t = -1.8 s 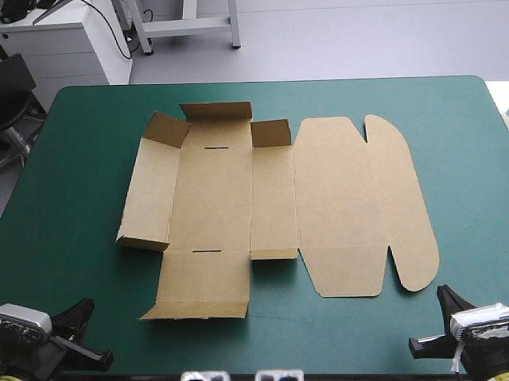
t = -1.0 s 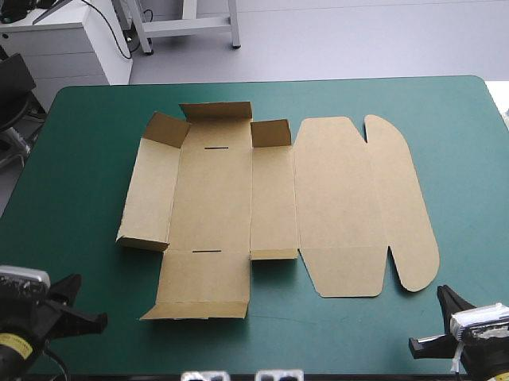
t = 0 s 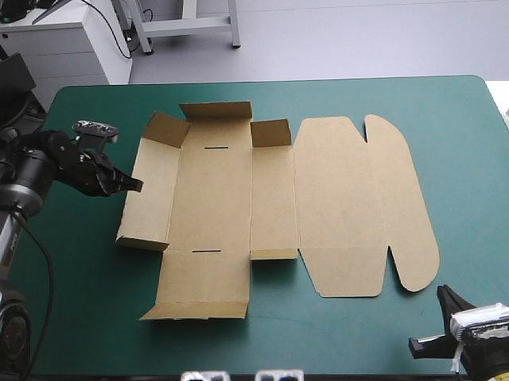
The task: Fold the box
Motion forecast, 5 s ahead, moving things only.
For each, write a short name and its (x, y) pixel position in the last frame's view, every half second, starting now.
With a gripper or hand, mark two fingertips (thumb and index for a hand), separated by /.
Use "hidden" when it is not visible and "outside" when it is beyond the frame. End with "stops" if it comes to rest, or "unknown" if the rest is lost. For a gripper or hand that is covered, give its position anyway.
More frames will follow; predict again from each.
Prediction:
brown cardboard box: (278, 206) (278, 206) (278, 206) (278, 206) (275, 212) (270, 224) (264, 236) (263, 258) (254, 266) (249, 265) (249, 264)
left gripper: (122, 189)/(142, 186) (123, 202)/(132, 198) (132, 208)/(138, 201) (147, 209)/(154, 203) (164, 198)/(168, 194) (180, 176)/(182, 171) (196, 153)/(196, 148) (221, 161)/(220, 155) (221, 176)/(221, 171) (219, 168)/(219, 163) (218, 167)/(218, 162)
right gripper: (412, 346)/(441, 287) (412, 346)/(441, 287) (412, 346)/(441, 287) (412, 346)/(441, 287) (412, 346)/(441, 287) (412, 346)/(441, 287) (412, 346)/(441, 287) (412, 346)/(441, 287) (412, 346)/(441, 287) (412, 346)/(441, 287) (409, 282)/(436, 236)

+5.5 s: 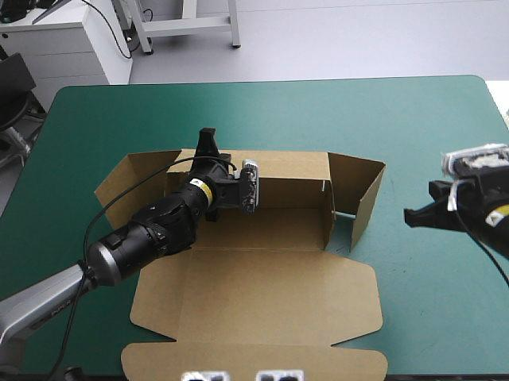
right gripper: (406, 216)/(431, 184) (373, 165)/(390, 153) (353, 165)/(365, 160) (351, 174)/(364, 167) (348, 179)/(365, 167) (346, 185)/(365, 168) (342, 191)/(362, 173) (336, 201)/(350, 188) (329, 210)/(338, 202) (324, 214)/(329, 209) (318, 208)/(324, 203)

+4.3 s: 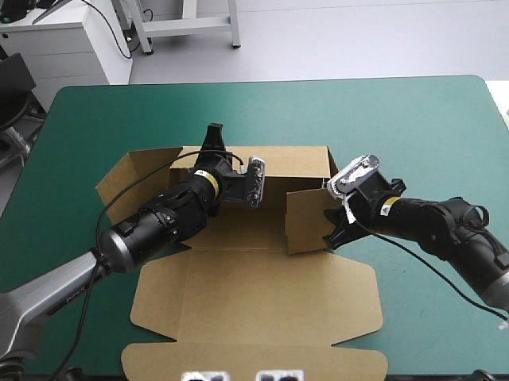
brown cardboard box: (247, 264) (247, 263) (248, 263) (248, 262) (248, 261) (253, 258) (264, 244) (268, 242) (286, 240) (305, 237) (314, 236)
left gripper: (224, 163)/(224, 157) (224, 163)/(224, 157) (224, 163)/(224, 157) (222, 163)/(222, 157) (220, 166)/(220, 157) (222, 184)/(223, 155) (226, 204)/(230, 156) (202, 187)/(205, 139) (174, 182)/(185, 168) (147, 178)/(166, 198) (115, 191)/(143, 227)
right gripper: (325, 216)/(330, 211) (320, 210)/(326, 205) (315, 204)/(322, 200) (312, 200)/(319, 196) (311, 199)/(319, 195) (312, 192)/(320, 188) (309, 165)/(317, 161) (315, 162)/(323, 159) (331, 158)/(338, 155) (346, 153)/(353, 151) (354, 153)/(361, 152)

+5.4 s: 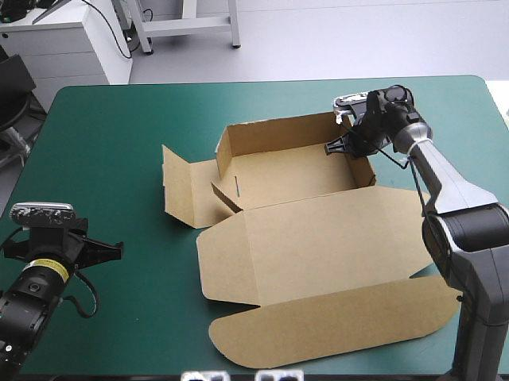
brown cardboard box: (312, 237) (311, 237) (310, 238) (310, 238) (310, 238) (310, 238) (315, 227) (329, 195) (337, 174) (333, 175) (330, 175)
left gripper: (83, 221)/(122, 249) (79, 226)/(119, 255) (80, 227)/(119, 256) (80, 227)/(119, 256) (80, 227)/(119, 256) (80, 227)/(119, 256) (84, 225)/(118, 251) (97, 213)/(113, 226) (111, 190)/(116, 192) (132, 165)/(136, 167) (154, 139)/(156, 142)
right gripper: (351, 158)/(358, 156) (349, 157)/(358, 155) (345, 147)/(362, 141) (355, 126)/(368, 124) (350, 141)/(362, 139) (342, 162)/(358, 158) (361, 147)/(368, 145) (394, 113)/(402, 111) (420, 96)/(428, 96) (417, 97)/(425, 96) (414, 98)/(422, 97)
hand on the left: outside outside outside outside outside outside outside outside (4, 80)/(15, 76) (5, 81)/(21, 75) (6, 82)/(26, 73)

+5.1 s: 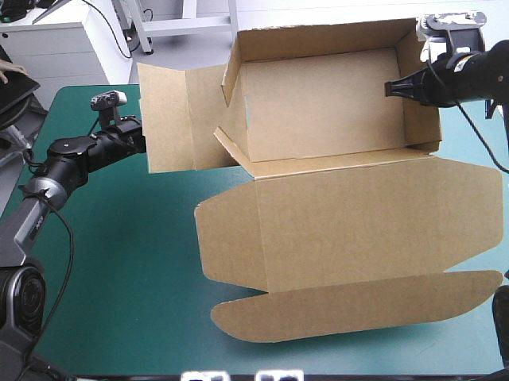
brown cardboard box: (328, 175) (330, 182) (332, 189) (336, 195) (339, 201) (335, 202) (330, 202) (326, 203) (320, 203) (310, 203) (298, 206)
left gripper: (160, 132)/(161, 136) (189, 124)/(190, 128) (210, 119)/(211, 123) (220, 117)/(220, 122) (229, 115)/(230, 120) (228, 117)/(229, 122) (226, 119)/(227, 124) (225, 121)/(226, 126) (224, 119)/(225, 125) (225, 119)/(226, 124) (212, 128)/(214, 132)
right gripper: (414, 98)/(422, 98) (403, 101)/(411, 101) (395, 104)/(403, 104) (390, 108)/(398, 107) (385, 111)/(393, 110) (381, 114)/(389, 113) (377, 116)/(385, 115) (372, 119)/(380, 117) (366, 120)/(374, 118) (352, 120)/(360, 119) (336, 121)/(344, 120)
hand on the left: (6, 82)/(27, 73) outside outside outside (14, 4)/(21, 10) (13, 4)/(20, 10) (13, 4)/(20, 10) (13, 4)/(19, 10) (14, 6)/(21, 12) stops

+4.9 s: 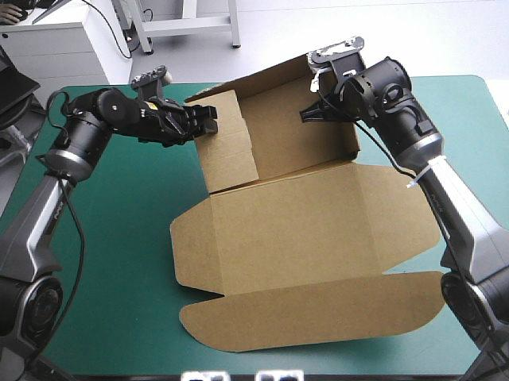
brown cardboard box: (298, 206) (300, 208) (278, 224) (256, 247) (253, 239) (255, 239) (263, 240) (266, 234) stops
left gripper: (215, 125)/(216, 130) (200, 142)/(207, 143) (187, 149)/(194, 148) (177, 166)/(184, 165) (181, 165)/(188, 164) (181, 168)/(190, 167) (180, 171)/(198, 170) (176, 151)/(199, 149) (167, 128)/(195, 124) (146, 113)/(176, 103) (103, 116)/(143, 119)
right gripper: (336, 121)/(344, 120) (336, 121)/(344, 120) (323, 137)/(331, 135) (306, 162)/(314, 160) (305, 162)/(313, 160) (307, 163)/(318, 161) (310, 164)/(331, 160) (309, 150)/(333, 145) (316, 132)/(338, 129) (329, 114)/(343, 114) (331, 115)/(344, 115)

